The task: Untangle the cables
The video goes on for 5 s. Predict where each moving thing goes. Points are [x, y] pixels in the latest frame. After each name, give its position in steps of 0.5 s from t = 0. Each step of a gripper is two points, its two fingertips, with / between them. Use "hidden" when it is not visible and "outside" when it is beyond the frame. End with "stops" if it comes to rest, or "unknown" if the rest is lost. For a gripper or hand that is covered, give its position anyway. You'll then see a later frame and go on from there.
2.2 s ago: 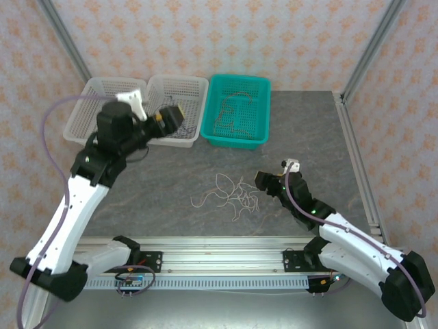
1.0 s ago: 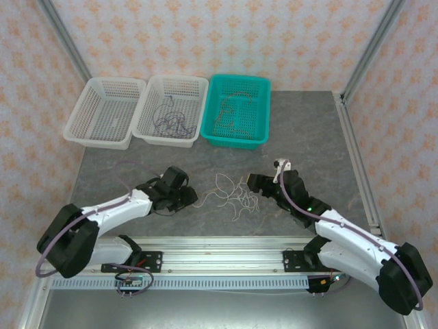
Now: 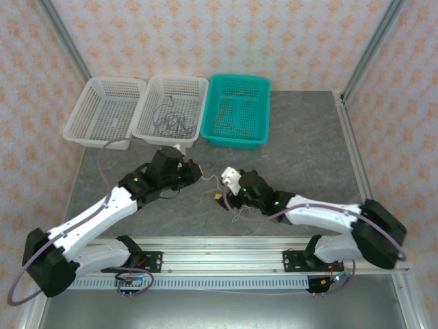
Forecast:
white cable: [222, 187] [194, 151] [161, 137] [129, 123] [109, 115] hidden [115, 122] stops
white cable: [240, 204] [242, 205] [244, 206] [245, 207] [246, 207] [246, 207] [246, 207] [246, 207] [247, 206] [240, 200] [217, 187]
white cable: [246, 196] [248, 197] [250, 198] [251, 198] [252, 199] [252, 199] [252, 199] [252, 199] [253, 198] [244, 193] [229, 183]
robot's left gripper: [200, 171]/[200, 171] [173, 128]/[173, 128] [118, 63]/[118, 63] [91, 46]/[91, 46] [96, 89]/[102, 81] [93, 86]/[104, 69] [183, 160]/[198, 155] [219, 203]/[232, 212] [236, 206]/[238, 207] [227, 194]/[227, 194] [208, 187]/[208, 187]
robot's right gripper: [219, 194]/[232, 177] [224, 183]/[228, 180] [227, 178]/[242, 168] [244, 174]/[263, 163] [246, 177]/[265, 167] [254, 170]/[275, 166] [263, 168]/[283, 170] [265, 170]/[284, 172] [267, 170]/[286, 174] [249, 188]/[266, 187] [266, 192]/[266, 192]

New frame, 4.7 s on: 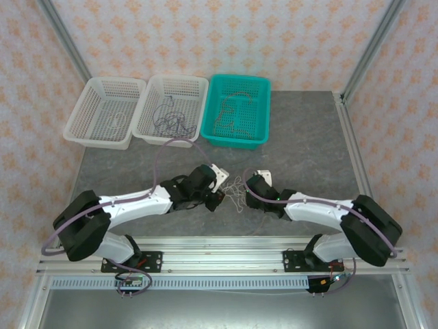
white cable: [234, 196] [206, 180] [192, 175] [188, 177] [181, 179] [169, 171] [150, 171] [151, 121] [143, 105] [129, 111] [114, 116]
white cable: [238, 190] [223, 178] [216, 173] [214, 173] [212, 174] [219, 171] [281, 188] [271, 176] [257, 174] [238, 180] [220, 185]
robot's left gripper: [223, 195]/[223, 195] [189, 184]/[189, 184] [163, 186]/[163, 186] [163, 191]/[163, 191] [168, 188]/[168, 188] [155, 180]/[155, 180] [141, 178]/[141, 178] [141, 136]/[141, 136] [111, 68]/[111, 68] [106, 102]/[114, 93] [129, 103]/[140, 95]
robot's right gripper: [251, 194]/[261, 194] [281, 186]/[281, 186] [319, 177]/[319, 177] [254, 173]/[264, 176] [204, 173]/[220, 165] [226, 174]/[226, 174] [278, 182]/[278, 182] [268, 168]/[268, 168] [263, 172]/[263, 172] [265, 174]/[265, 174] [227, 181]/[227, 181]

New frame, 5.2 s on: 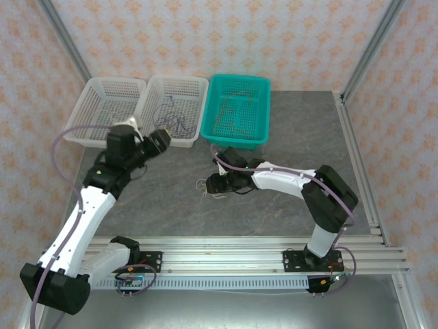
white cable: [213, 187] [213, 187] [213, 187] [214, 189] [217, 188] [225, 186] [219, 178] [178, 129] [143, 78] [131, 76] [123, 97]
robot's left gripper: [155, 140]/[166, 133] [185, 183]/[198, 179] [196, 184]/[206, 182] [204, 182]/[204, 182] [196, 175]/[196, 175] [182, 178]/[182, 178] [165, 176]/[165, 176] [165, 107]/[165, 107] [90, 12]/[90, 12] [79, 21]/[79, 21] [106, 99]/[107, 98]
robot's right gripper: [210, 188]/[219, 186] [238, 176]/[249, 177] [223, 176]/[234, 177] [227, 175]/[227, 175] [259, 169]/[259, 169] [316, 167]/[316, 167] [314, 167]/[314, 167] [259, 165]/[268, 170] [262, 161]/[272, 166] [263, 163]/[274, 169] [264, 165]/[275, 171]

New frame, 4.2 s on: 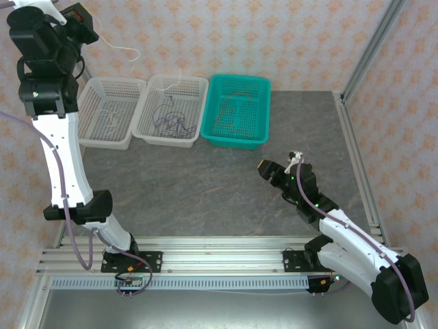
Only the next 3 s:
white cable: [136, 63] [128, 85] [120, 106] [112, 127] stops
robot's left gripper: [78, 6]/[78, 6] [82, 42]/[82, 42] [98, 113]/[114, 104] [107, 109]/[133, 99] [126, 170]/[152, 166] [125, 166]/[150, 162] [131, 157]/[154, 154]
robot's right gripper: [262, 163]/[272, 168] [264, 164]/[275, 169] [267, 165]/[278, 171] [302, 161]/[317, 172] [305, 157]/[329, 166] [305, 152]/[327, 161] [305, 151]/[327, 160]

